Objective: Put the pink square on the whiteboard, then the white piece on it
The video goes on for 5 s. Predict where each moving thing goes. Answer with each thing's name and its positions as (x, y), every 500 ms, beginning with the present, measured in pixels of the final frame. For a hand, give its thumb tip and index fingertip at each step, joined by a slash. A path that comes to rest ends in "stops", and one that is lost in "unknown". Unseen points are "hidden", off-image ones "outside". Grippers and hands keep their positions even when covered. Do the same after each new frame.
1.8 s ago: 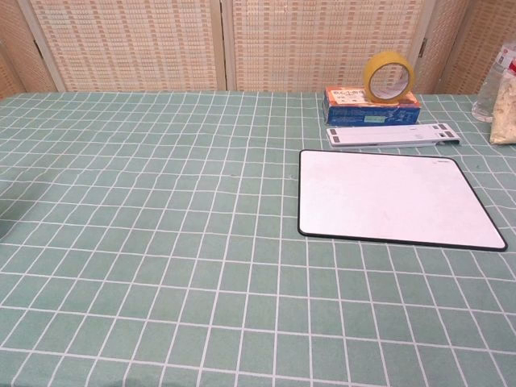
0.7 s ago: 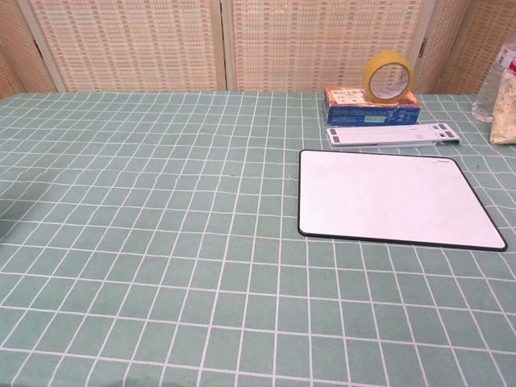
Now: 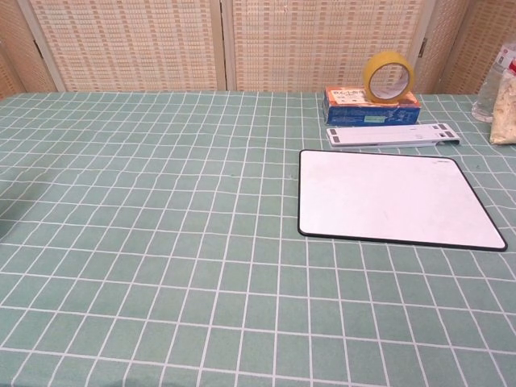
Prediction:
pink patterned card: hidden hidden hidden hidden hidden hidden hidden (434, 159) (399, 181) (398, 198) (398, 198)
right robot hand: outside outside outside outside outside outside outside (448, 172)/(431, 148) (415, 189)/(398, 158) (441, 194)/(420, 151) (514, 182)/(505, 150)

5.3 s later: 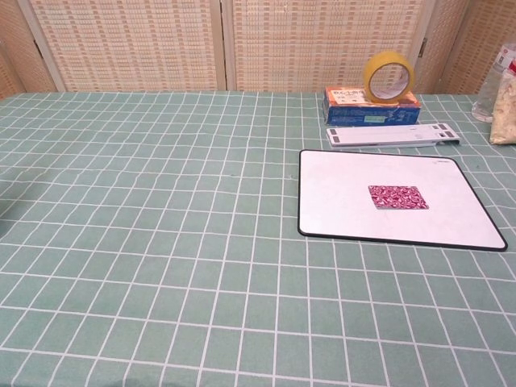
white round magnet: hidden hidden hidden hidden hidden hidden hidden (421, 186) (404, 189) (401, 193) (401, 193)
right robot hand: outside outside outside outside outside outside outside (422, 193)/(414, 179) (405, 196)/(397, 181) (408, 201)/(389, 174) (493, 166)/(480, 129)

